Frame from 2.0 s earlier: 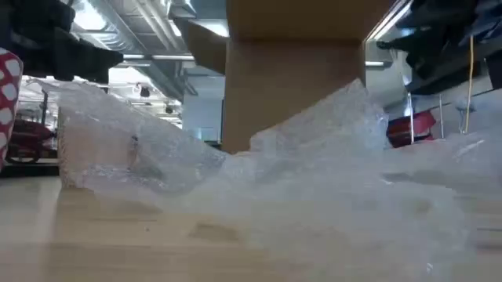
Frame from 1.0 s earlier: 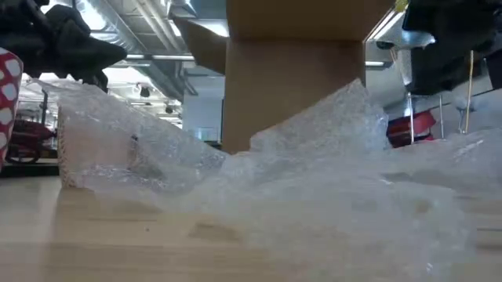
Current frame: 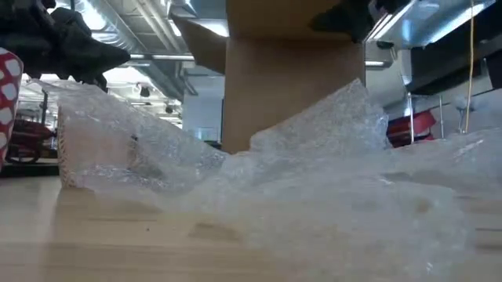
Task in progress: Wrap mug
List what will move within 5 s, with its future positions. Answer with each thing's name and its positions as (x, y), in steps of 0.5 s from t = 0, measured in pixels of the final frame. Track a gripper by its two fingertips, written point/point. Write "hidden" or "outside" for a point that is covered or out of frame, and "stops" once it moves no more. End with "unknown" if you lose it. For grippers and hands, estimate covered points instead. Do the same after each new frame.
clear bubble wrap sheet: (455, 162) (455, 162) (456, 161) (453, 141) (443, 90) (435, 77) (420, 132) (433, 130) (450, 156) (454, 166) (454, 167)
open cardboard box: (293, 85) (293, 85) (293, 85) (293, 85) (293, 85) (293, 85) (289, 100) (291, 93) (293, 85) stops
left gripper: (130, 55)/(129, 57) (130, 55)/(129, 58) (131, 58)/(129, 61) (132, 60)/(130, 63) (133, 60)/(131, 63) (133, 60)/(132, 63) (133, 60)/(132, 63) (133, 60)/(132, 63) (133, 61)/(132, 64) (136, 53)/(134, 56) (142, 31)/(139, 35)
right gripper: (310, 24)/(355, 41) (417, 86)/(435, 75) (461, 136)/(491, 134) (449, 120)/(474, 112) (398, 23)/(416, 12) (474, 34)/(486, 39) (336, 107)/(350, 102) (404, 60)/(424, 62) (452, 90)/(481, 97) (434, 144)/(460, 146) (433, 158)/(454, 155)

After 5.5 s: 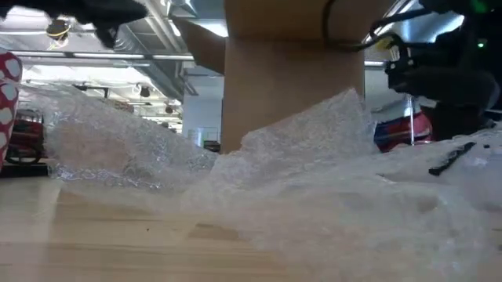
crumpled bubble wrap sheet: (267, 176) (267, 176) (257, 176) (236, 174) (217, 163) (210, 161) (204, 163) (197, 165) (192, 167) (182, 169) (173, 168)
clear bubble wrap sheet: (455, 168) (454, 169) (450, 168) (441, 164) (433, 153) (428, 157) (428, 166) (428, 170) (427, 174) (420, 180) (408, 184)
left gripper: (147, 10)/(144, 14) (225, 15)/(220, 20) (302, 68)/(294, 75) (352, 131)/(340, 143) (346, 160)/(337, 169) (343, 175)/(337, 187) (348, 163)/(343, 176) (373, 116)/(368, 127) (414, 133)/(379, 148) (390, 192)/(374, 197) (323, 184)/(320, 186)
right gripper: (433, 172)/(447, 164) (425, 163)/(438, 160) (410, 158)/(426, 156) (397, 145)/(417, 145) (406, 130)/(419, 130) (466, 47)/(483, 57) outside outside outside outside outside

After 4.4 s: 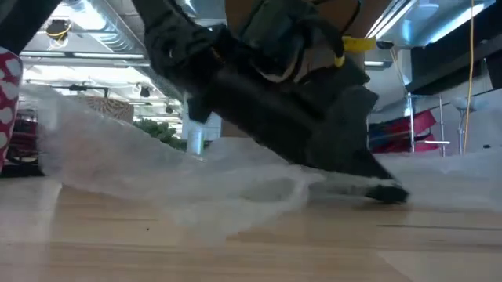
crumpled bubble wrap sheet: (184, 169) (173, 168) (174, 168) (176, 168) (184, 166) (192, 165) stops
clear bubble wrap sheet: (424, 179) (408, 183) (406, 189) (405, 195) (409, 201) (414, 205) (415, 201) (416, 198) stops
left gripper: (408, 193)/(389, 199) (319, 186)/(316, 187) (340, 179)/(336, 182) (361, 173)/(356, 177) (359, 161)/(354, 167) (358, 159)/(353, 164) (344, 163)/(339, 168) (350, 144)/(342, 148) outside outside (46, 42)/(12, 16)

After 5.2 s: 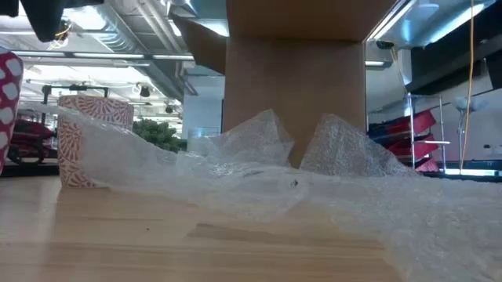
red and white lattice mug: (5, 110) (5, 110) (6, 105) (32, 78) (186, 16) (361, 73) (411, 121) (420, 128) (417, 136) (434, 147) (428, 151)
left gripper: (46, 42)/(12, 16) (24, 46)/(0, 27) (16, 110)/(0, 98) (17, 111)/(0, 98) outside (340, 45)/(322, 59) (384, 98)/(373, 112) (394, 104)/(382, 118) (402, 107)/(384, 121) (426, 81)/(408, 98) (387, 36)/(366, 46)

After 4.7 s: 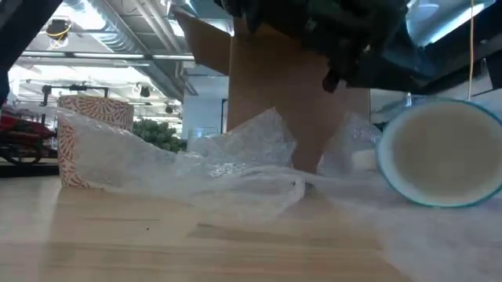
red and white lattice mug: (441, 152) (419, 150) (415, 150) (415, 150) (415, 150) (419, 139) (448, 127) (482, 116) (473, 130) (475, 131) (477, 132)
clear bubble wrap sheet: (420, 200) (418, 200) (417, 200) (417, 200) (417, 200) (420, 198) (418, 206) (416, 218) stops
left gripper: (435, 71)/(417, 89) (355, 13)/(331, 17) (292, 8)/(272, 10) (233, 15)/(219, 19) (174, 23)/(167, 28) (177, 24)/(170, 30) (184, 30)/(173, 35) (192, 37)/(177, 42) (194, 38)/(179, 44) (194, 40)/(179, 45) (209, 40)/(195, 45)
right gripper: outside outside outside outside (395, 113)/(420, 92) (397, 102)/(423, 82) outside outside outside outside outside

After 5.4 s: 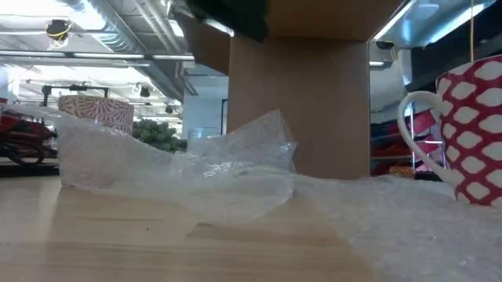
red and white lattice mug: (477, 132) (477, 132) (477, 132) (477, 132) (482, 127) (478, 72) (483, 92) (488, 111) (490, 123) stops
crumpled bubble wrap sheet: (184, 165) (184, 165) (187, 165) (191, 165) (191, 167) (194, 165) (191, 165) (188, 165) stops
left gripper: (269, 34)/(260, 42) (345, 168)/(330, 176) (352, 173)/(342, 183) (356, 170)/(349, 178) (343, 183)/(337, 190) (328, 180)/(322, 186) (326, 179)/(319, 185) stops

